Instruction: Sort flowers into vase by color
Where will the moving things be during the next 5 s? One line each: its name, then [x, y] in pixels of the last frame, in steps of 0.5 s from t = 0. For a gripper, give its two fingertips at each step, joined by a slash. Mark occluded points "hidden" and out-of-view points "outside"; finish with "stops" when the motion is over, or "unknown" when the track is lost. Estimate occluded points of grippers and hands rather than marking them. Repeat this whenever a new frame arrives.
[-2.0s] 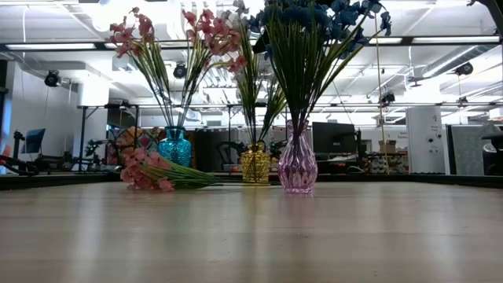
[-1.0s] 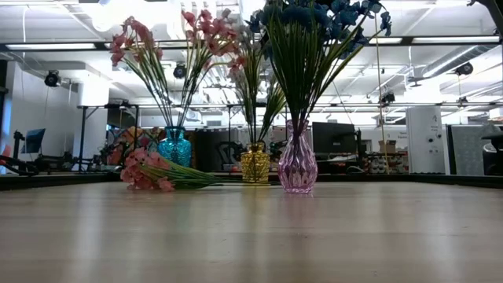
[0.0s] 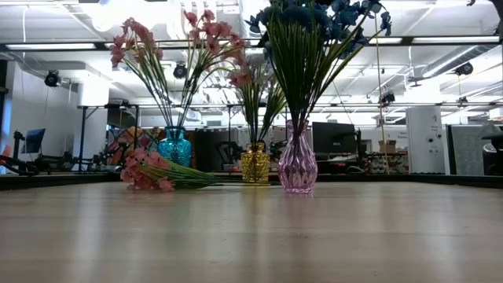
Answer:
robot's left gripper: outside outside outside [171, 16]/[163, 11] [202, 74]/[199, 75] [221, 113]/[223, 121] [221, 150]/[225, 161] [218, 166]/[222, 179] [214, 169]/[218, 184] [202, 170]/[203, 187] [204, 168]/[208, 182]
robot's right gripper: [260, 47]/[264, 52] [274, 20]/[278, 27] [289, 10]/[291, 17] outside outside outside/[302, 0] outside/[302, 3] stops

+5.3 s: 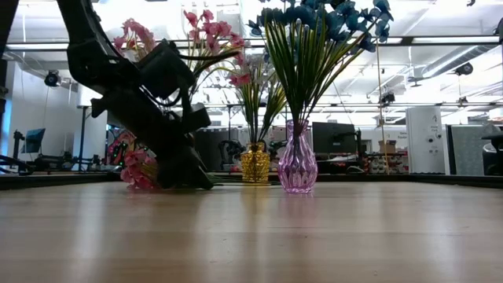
pink flower bunch: [173, 172] [173, 172] [171, 172] [160, 170] [158, 171] [155, 172] [153, 172] [153, 172] [153, 172] [145, 163] [130, 147]
robot's left gripper: [206, 174]/[209, 187] [206, 179]/[208, 187] [205, 181]/[206, 186] [197, 177]/[198, 181] [178, 147]/[177, 150] [187, 130]/[188, 132] [199, 148]/[203, 161] [205, 169]/[209, 183] [205, 180]/[207, 188] [204, 185]/[205, 187] [186, 169]/[186, 169]

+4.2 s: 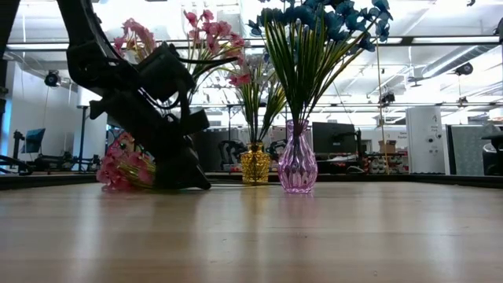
pink flower bunch: [153, 172] [139, 156] [125, 141] [106, 118] [80, 61] [73, 24] hidden hidden hidden hidden hidden
robot's left gripper: [205, 183]/[206, 188] [199, 184]/[199, 185] [182, 152]/[182, 152] [156, 123]/[156, 123] [126, 78]/[126, 78] [118, 37]/[118, 37] outside outside outside outside outside
robot's right gripper: outside/[303, 8] [304, 0]/[304, 9] outside/[303, 8] outside outside outside outside outside outside outside outside

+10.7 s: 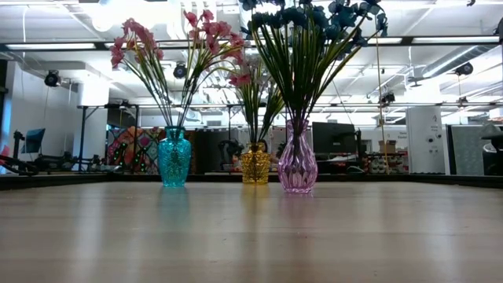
pink flower bunch: hidden hidden [164, 3] [165, 9] [165, 19] [166, 27] [166, 37] [163, 47] [165, 52] [164, 61] [156, 68]
robot's left gripper: outside outside [178, 12]/[178, 12] [178, 40]/[178, 40] [182, 57]/[182, 57] [183, 66]/[183, 66] [182, 68]/[183, 67] [177, 71]/[185, 68] [160, 72]/[170, 68] [138, 66]/[146, 62] [120, 46]/[128, 39]

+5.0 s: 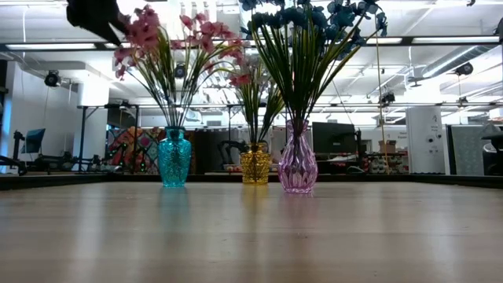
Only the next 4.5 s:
robot's left gripper: [120, 46]/[128, 39] [120, 7]/outside outside outside outside outside outside [130, 24]/[107, 8] outside [102, 4]/[99, 3]
robot's right gripper: outside outside outside outside outside/[319, 6] outside/[324, 3] outside/[324, 3] outside outside outside

